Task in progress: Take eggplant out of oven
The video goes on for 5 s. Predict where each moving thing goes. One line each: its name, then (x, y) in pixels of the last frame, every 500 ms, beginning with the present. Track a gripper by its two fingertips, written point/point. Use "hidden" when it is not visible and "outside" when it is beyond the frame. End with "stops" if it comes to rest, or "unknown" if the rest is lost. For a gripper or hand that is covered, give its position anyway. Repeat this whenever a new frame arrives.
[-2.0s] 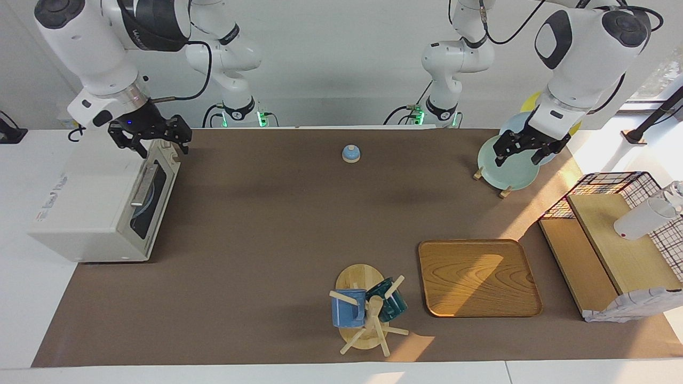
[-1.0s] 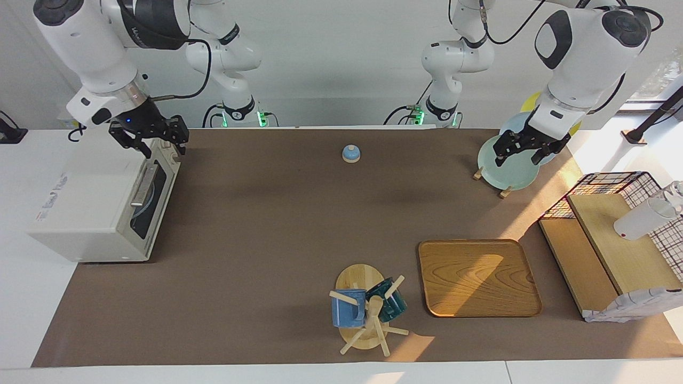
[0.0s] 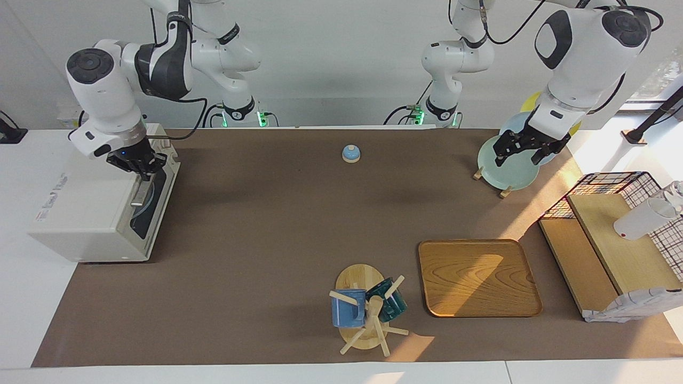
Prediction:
dark purple eggplant: hidden hidden (139, 205) (139, 205) (141, 205) (149, 203) (167, 199) (166, 200) (183, 205) (221, 205) (316, 198)
light blue plate: (148, 197) (148, 197) (148, 197) (149, 198) (150, 198) (153, 199) (158, 200) (159, 201) (177, 207) (219, 206) (321, 200)
oven door with glass window: (150, 202) (153, 202) (172, 208) (185, 214) stops
robot's right gripper: (146, 179)/(146, 179) (153, 183)/(154, 183) (200, 204)/(200, 204) (215, 218)/(215, 218) (216, 220)/(219, 220) (202, 207)/(228, 207) (194, 202)/(220, 202) (177, 201)/(201, 202) (203, 202)/(204, 202) (275, 190)/(276, 190) (356, 202)/(356, 202)

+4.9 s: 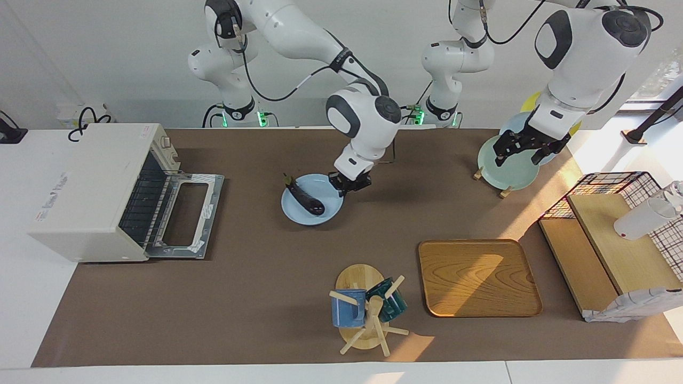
dark purple eggplant: (305, 198) (350, 196) (355, 197) (355, 197) (355, 197) (355, 197) (355, 197) (355, 197) (355, 197) (370, 199) (388, 204)
light blue plate: (312, 199) (350, 202) (356, 201) stops
oven door with glass window: (187, 215) (187, 215) (187, 215) (187, 215) (187, 215) (187, 215) (187, 215) (187, 215) (186, 215) (171, 208) (159, 204)
robot's left gripper: (501, 164)/(534, 161) (501, 164)/(534, 161) (501, 164)/(534, 161) (501, 164)/(534, 161) (479, 164)/(511, 159) (394, 177)/(422, 168) (356, 209)/(377, 195) (352, 216)/(371, 201) (354, 212)/(367, 202) (358, 210)/(367, 203) (419, 225)/(431, 221)
robot's right gripper: (347, 198)/(347, 198) (381, 200)/(381, 200) (384, 207)/(399, 208) (348, 211)/(348, 211) (264, 218)/(264, 218) (233, 221)/(234, 221) (226, 218)/(226, 218) (219, 216)/(220, 216) (215, 215)/(216, 215) (198, 199)/(198, 199) (155, 183)/(155, 183)

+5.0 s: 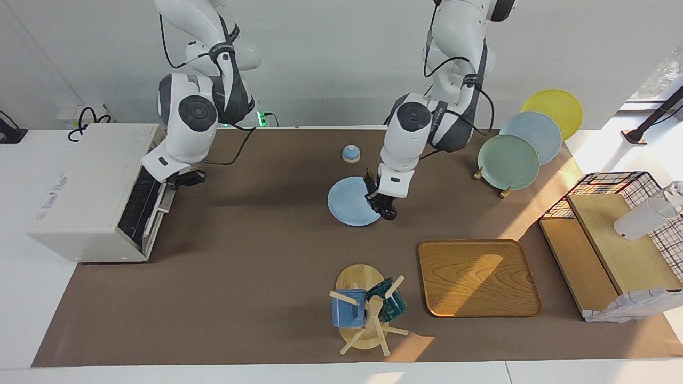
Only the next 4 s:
dark purple eggplant: (380, 201) (471, 242) (479, 271) stops
robot's left gripper: (411, 223)/(422, 219) (473, 255)/(486, 252) (475, 281)/(487, 279) (475, 281)/(500, 276) (508, 238)/(538, 232) (506, 181)/(537, 175) (492, 163)/(524, 161) (499, 147)/(533, 146) (499, 150)/(534, 149)
robot's right gripper: (156, 183)/(157, 183) (150, 174)/(151, 174) (154, 163)/(174, 164) (155, 158)/(193, 158) (157, 161)/(193, 160) (154, 159)/(191, 158) stops

